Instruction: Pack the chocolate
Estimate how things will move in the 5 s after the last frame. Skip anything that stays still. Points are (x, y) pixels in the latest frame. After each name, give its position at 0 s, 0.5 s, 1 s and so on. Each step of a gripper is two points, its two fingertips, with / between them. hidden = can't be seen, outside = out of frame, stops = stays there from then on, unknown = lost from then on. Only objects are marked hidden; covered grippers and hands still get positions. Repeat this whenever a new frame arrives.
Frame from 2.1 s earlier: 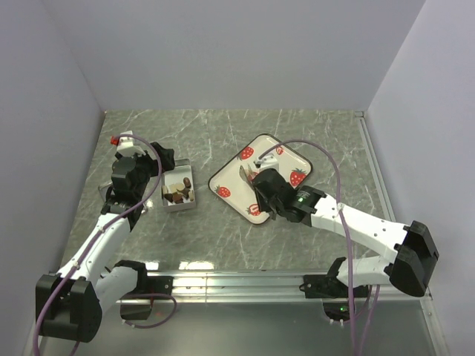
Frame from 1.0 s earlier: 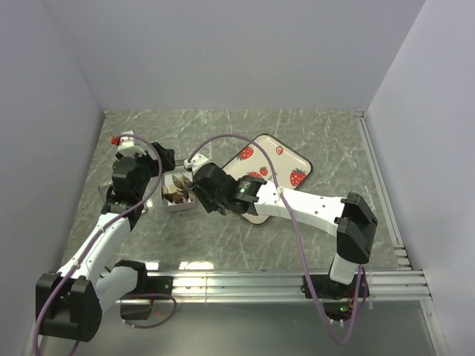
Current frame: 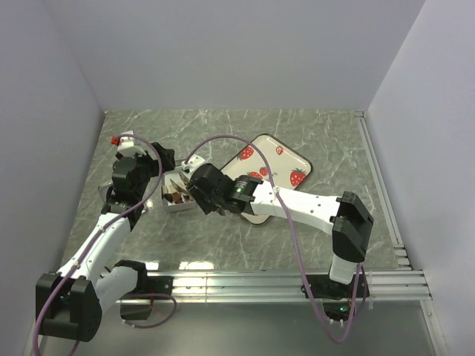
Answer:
metal tongs: (199, 194) (226, 190) (262, 181) (288, 175) (313, 172) (325, 176) (325, 179) (324, 181) (325, 175) stops
robot's right gripper: (201, 204)/(209, 197) (229, 197)/(237, 192) (262, 189)/(270, 186) (286, 180)/(296, 180) (311, 177)/(320, 179) (319, 187)/(328, 190) (320, 192)/(329, 194) (319, 190)/(329, 193) (318, 182)/(329, 185) (319, 183)/(333, 186) (317, 183)/(334, 187)

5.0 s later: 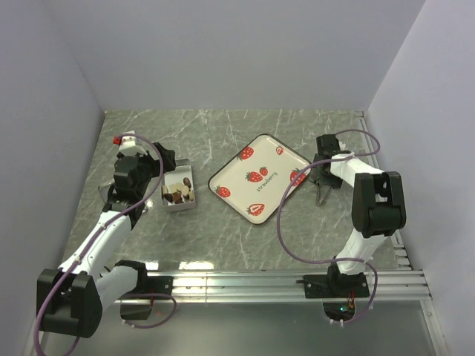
blue tin lid with rabbit picture: (122, 200) (122, 200) (122, 200) (122, 200) (122, 200) (122, 200) (121, 200) (121, 200) (123, 198) (125, 196) (131, 192)
robot's left gripper: (150, 156)/(173, 151) (150, 156)/(173, 150) (141, 159)/(164, 150) (132, 170)/(154, 157) (131, 183)/(150, 170) (135, 189)/(150, 178) (128, 185)/(144, 174) (132, 195)/(145, 186) (137, 192)/(141, 189) (141, 190)/(141, 190) (141, 182)/(141, 182)
robot's right gripper: (317, 183)/(334, 187) (321, 179)/(339, 184) (317, 167)/(334, 172) (297, 159)/(314, 161) (295, 158)/(311, 158) (299, 156)/(316, 157) stops

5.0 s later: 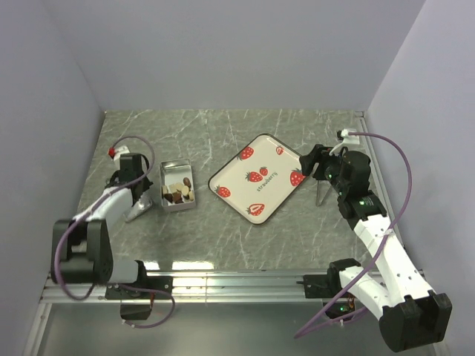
blue tin lid with rabbit picture: (130, 194) (139, 175) (145, 156) (173, 146) (214, 145) (224, 149) (233, 160) (229, 167) (228, 169) (228, 172) (227, 174)
robot's left gripper: (142, 184)/(142, 184) (146, 169)/(146, 169) (147, 156)/(147, 156) (180, 146)/(180, 146) (217, 146)/(217, 146) (222, 153)/(222, 153) (232, 164)/(232, 164) (231, 169)/(231, 169) (232, 172)/(232, 172) (226, 175)/(235, 175) (225, 174)/(239, 174)
robot's right gripper: (300, 157)/(318, 158) (296, 160)/(313, 160) (277, 167)/(293, 161) (249, 187)/(262, 173) (229, 198)/(245, 182) (226, 195)/(244, 180) (228, 192)/(246, 179) (239, 185)/(245, 182) (246, 185)/(248, 183) (242, 184)/(244, 183) (240, 189)/(242, 187)

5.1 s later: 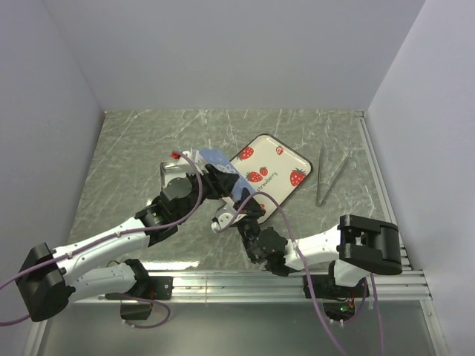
blue tin lid with rabbit picture: (227, 175) (231, 168) (221, 159) (209, 154) (214, 167) (214, 177) (212, 180) (211, 182) (211, 182) (210, 182) (205, 181)
robot's left gripper: (226, 174)/(238, 174) (233, 172)/(238, 172) (216, 156)/(217, 156) (207, 158)/(208, 158) (214, 174)/(215, 175) (212, 183)/(212, 184) (207, 186)/(208, 187) (208, 187)/(208, 188) (207, 189)/(208, 189) (206, 187)/(207, 188) (196, 183)/(202, 185)
robot's right gripper: (241, 189)/(243, 188) (240, 191)/(243, 188) (248, 196)/(262, 187) (263, 189)/(281, 179) (245, 186)/(259, 174) (238, 192)/(252, 174) (229, 201)/(241, 181) (225, 199)/(235, 181) (221, 198)/(227, 182) (221, 193)/(222, 187) (217, 191)/(217, 189)

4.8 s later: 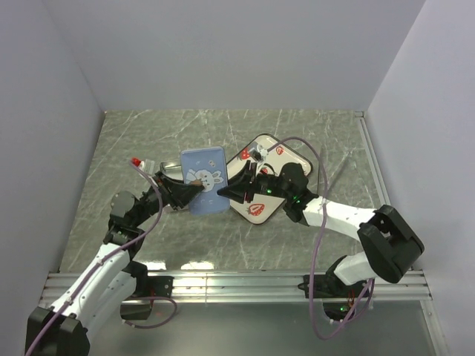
blue tin lid with rabbit picture: (205, 181) (205, 182) (208, 177) (202, 174) (194, 171) (192, 173) (192, 176) (191, 172) (189, 170) stops
robot's left gripper: (199, 183)/(203, 185) (193, 184)/(201, 185) (185, 181)/(198, 183) (164, 185)/(182, 180) (154, 188)/(171, 180) (156, 188)/(172, 180) (159, 189)/(175, 181) (160, 192)/(176, 183) (160, 192)/(176, 183) (161, 189)/(177, 180) (163, 187)/(179, 178)
robot's right gripper: (217, 192)/(218, 187) (216, 191)/(216, 190) (218, 185)/(218, 185) (213, 181)/(213, 181) (203, 178)/(204, 178) (199, 179)/(200, 179) (200, 181)/(201, 181) (198, 179)/(199, 179) (196, 179)/(198, 179) (194, 178)/(196, 178) (193, 177)/(195, 177)

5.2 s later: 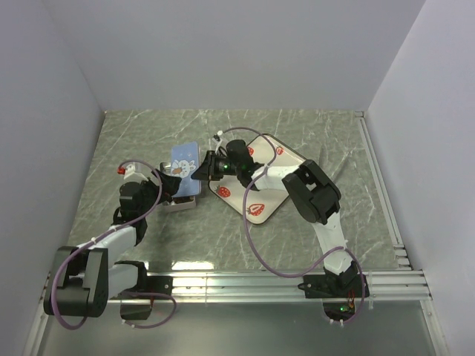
blue tin lid with rabbit picture: (186, 170) (185, 170) (184, 171) (183, 171) (182, 170) (181, 172) (180, 173) (179, 177) (179, 180) stops
robot's right gripper: (193, 177)/(195, 177) (192, 177)/(195, 177) (192, 177)/(197, 177) (191, 177)/(196, 176) (189, 176)/(195, 175) (190, 178)/(199, 176) (189, 179)/(198, 176) (189, 181)/(197, 179) (188, 184)/(196, 182) (189, 186)/(196, 183) (188, 193)/(195, 190)

